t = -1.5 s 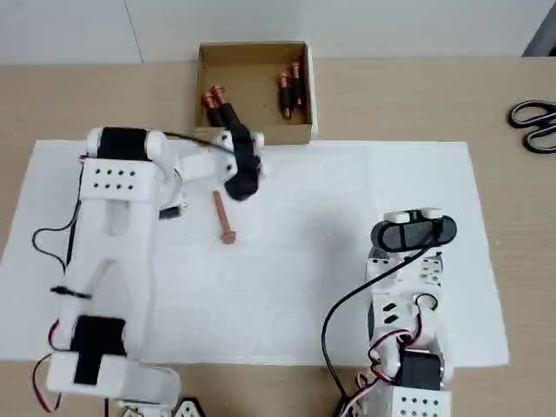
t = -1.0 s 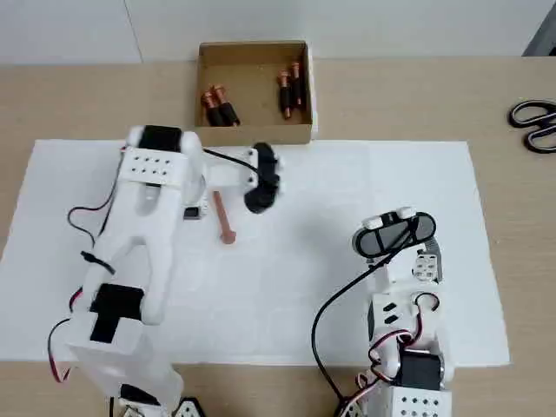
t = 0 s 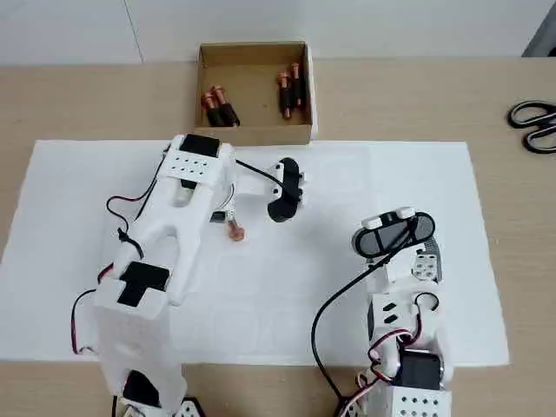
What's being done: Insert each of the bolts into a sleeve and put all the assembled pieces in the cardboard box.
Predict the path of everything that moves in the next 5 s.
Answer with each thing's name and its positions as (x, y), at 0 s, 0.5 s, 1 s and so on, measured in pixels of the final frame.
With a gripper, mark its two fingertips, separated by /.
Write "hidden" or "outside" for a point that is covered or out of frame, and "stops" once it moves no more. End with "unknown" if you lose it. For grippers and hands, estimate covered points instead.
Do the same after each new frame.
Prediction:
copper bolt without sleeve: (228, 215) hidden hidden hidden (224, 244) (218, 246) hidden hidden (233, 79) (247, 78) hidden
left gripper: (213, 202)/(209, 227) (220, 211)/(216, 237) (226, 220)/(223, 248) (222, 218)/(219, 246) (215, 213)/(212, 241) (225, 229)/(224, 254) (218, 221)/(222, 230) (220, 175)/(227, 182) (225, 94)/(236, 98) (242, 71)/(253, 74) (251, 86)/(267, 90)

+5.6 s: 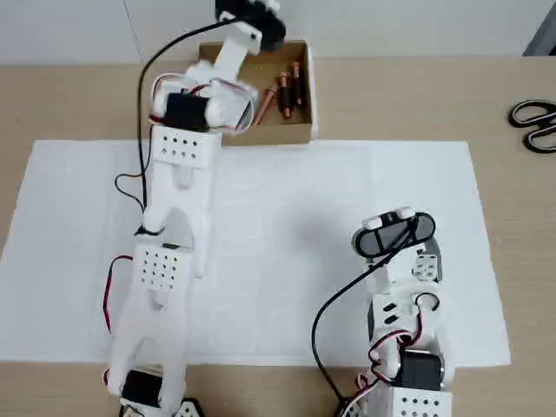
left gripper: (225, 90)/(242, 97) (214, 82)/(235, 86) (190, 147)/(216, 152) (178, 218)/(207, 230) (182, 225)/(208, 235) (161, 183)/(187, 186) (112, 204)/(135, 199) (138, 234)/(160, 231) stops
right gripper: (381, 243)/(430, 228) (354, 249)/(401, 229) (316, 271)/(356, 243) (321, 258)/(364, 232) (347, 226)/(395, 207) (405, 228)/(458, 222) (362, 250)/(411, 234) (334, 268)/(378, 248) stops

